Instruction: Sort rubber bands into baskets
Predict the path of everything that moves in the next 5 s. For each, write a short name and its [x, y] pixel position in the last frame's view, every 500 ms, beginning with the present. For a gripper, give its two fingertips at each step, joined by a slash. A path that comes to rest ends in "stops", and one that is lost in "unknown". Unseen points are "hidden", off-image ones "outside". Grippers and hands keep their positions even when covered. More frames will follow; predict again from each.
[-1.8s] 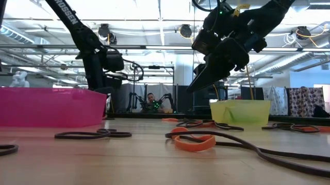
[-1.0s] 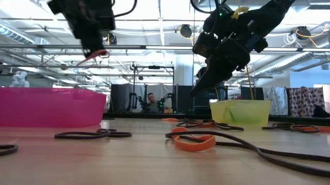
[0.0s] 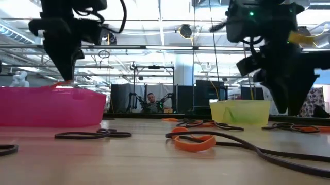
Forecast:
orange rubber band: [285, 126] [285, 126] [285, 126] [285, 126] [240, 108] [207, 63] [194, 46] [196, 47] [198, 49] stops
black rubber band: [281, 126] [281, 126] [281, 126] [281, 126] [263, 124] [261, 125] stops
robot's left gripper: [70, 84]/[70, 84] [72, 93]/[69, 93] [73, 93]/[70, 93] [75, 93]/[72, 93] [90, 75]/[87, 74] [177, 38]/[175, 33] [192, 58]/[191, 55] [193, 53]/[193, 51] [194, 47]/[194, 45] [195, 42]/[195, 40] [195, 42]/[195, 42]
robot's right gripper: [296, 115]/[285, 113] [280, 114]/[277, 109] [273, 128]/[276, 123] [277, 131]/[278, 130] [232, 101]/[232, 101] [193, 37]/[193, 37] [191, 31]/[191, 31] [193, 37]/[193, 37] [193, 37]/[193, 37] [190, 30]/[190, 30] [190, 36]/[190, 36]

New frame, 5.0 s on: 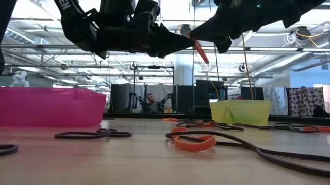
orange rubber band: [199, 48] [149, 67] [53, 72] hidden hidden hidden hidden hidden hidden hidden hidden
orange rubber band: [193, 140] [193, 140] [193, 140] [193, 140] [193, 140] [193, 140] [193, 140] [193, 140] [193, 140] [193, 140] [192, 131]
robot's left gripper: [195, 42]/[195, 42] [150, 62]/[150, 62] [58, 67]/[57, 67] [57, 69]/[57, 68] [59, 74]/[57, 72] [94, 71]/[92, 68] [171, 56]/[165, 53] [188, 102]/[182, 103] [185, 118]/[178, 119] [186, 132]/[179, 133] [186, 129]/[186, 130]
robot's right gripper: [190, 36]/[190, 36] [196, 49]/[195, 54] [191, 55]/[190, 58] [194, 60]/[192, 63] [194, 60]/[192, 63] [194, 60]/[192, 63] [197, 66]/[196, 69] [197, 65]/[196, 69] [200, 62]/[198, 67] stops

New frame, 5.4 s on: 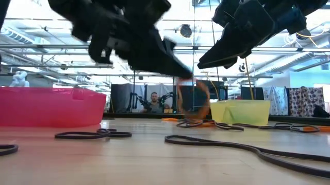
orange rubber band: [193, 99] [114, 87] [74, 82] hidden hidden hidden hidden hidden hidden hidden hidden
robot's left gripper: [190, 77]/[190, 77] [115, 66]/[115, 66] [70, 78]/[69, 78] [67, 78]/[66, 79] [120, 66]/[120, 66] [195, 95]/[197, 96] [205, 121]/[207, 123] [205, 106]/[207, 108] [201, 118]/[202, 121] [201, 119]/[202, 122] [202, 113]/[204, 116]
robot's right gripper: [200, 62]/[198, 67] [201, 63]/[198, 67] [197, 58]/[194, 61] [197, 57]/[194, 61] [197, 59]/[195, 62] [225, 88]/[222, 90] [238, 94]/[234, 93] [236, 93]/[233, 91] stops

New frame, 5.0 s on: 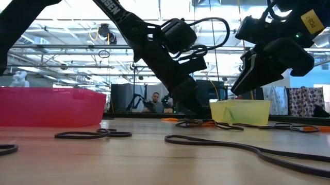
orange rubber band: [205, 124] [205, 124] [205, 124] [205, 124] [205, 124] [205, 124] [206, 123] [201, 96] [136, 81] [93, 71] hidden
robot's left gripper: [202, 113]/[204, 116] [204, 114]/[206, 116] [204, 114]/[206, 115] [204, 122]/[206, 124] [205, 120]/[207, 122] [205, 121]/[207, 122] [207, 119]/[207, 119] [202, 79]/[202, 79] [166, 56]/[166, 56] [80, 74]/[80, 74] [68, 80]/[66, 81]

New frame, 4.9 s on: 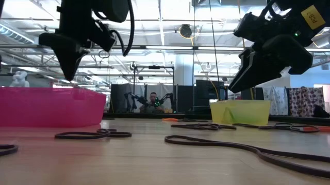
orange rubber band: hidden hidden hidden hidden hidden hidden hidden [14, 98] [86, 59] hidden hidden
robot's left gripper: [70, 79]/[69, 80] [73, 85]/[69, 85] [52, 85]/[38, 79] outside outside [5, 134]/outside outside [23, 96]/[22, 96] [85, 53]/[85, 53] [73, 76]/[72, 76] [89, 78]/[88, 79]
robot's right gripper: [233, 91]/[230, 90] [232, 91]/[230, 90] [230, 89]/[227, 88] [228, 86]/[225, 85] [224, 82]/[222, 82] [224, 81]/[222, 82] [224, 82]/[222, 82] [225, 83]/[223, 82] [226, 83]/[223, 83] [229, 95]/[226, 92] [221, 94]/[219, 91]

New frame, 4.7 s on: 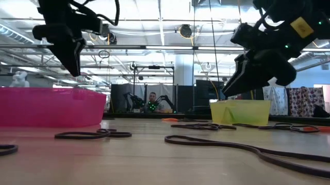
orange rubber band: [171, 120] [171, 120] [171, 120] [171, 120] [171, 120] [171, 120] [171, 120] [171, 120] [171, 120] [156, 95] [142, 70]
robot's left gripper: [79, 76]/[77, 77] [136, 67]/[135, 67] [170, 101]/[170, 101] [165, 115]/[165, 114] [159, 117]/[156, 117] [129, 103]/[128, 103] [121, 75]/[122, 73] [124, 87]/[123, 85] [124, 72]/[123, 69] [123, 56]/[121, 51] [129, 45]/[126, 40]
robot's right gripper: [225, 95]/[223, 93] [208, 81]/[208, 80] [205, 77]/[205, 77] [207, 82]/[208, 81] [207, 82]/[208, 81] [195, 70]/[197, 70] [167, 94]/[171, 94] [164, 115]/[168, 114] [170, 128]/[171, 128] [152, 101]/[152, 101] [138, 58]/[138, 58]

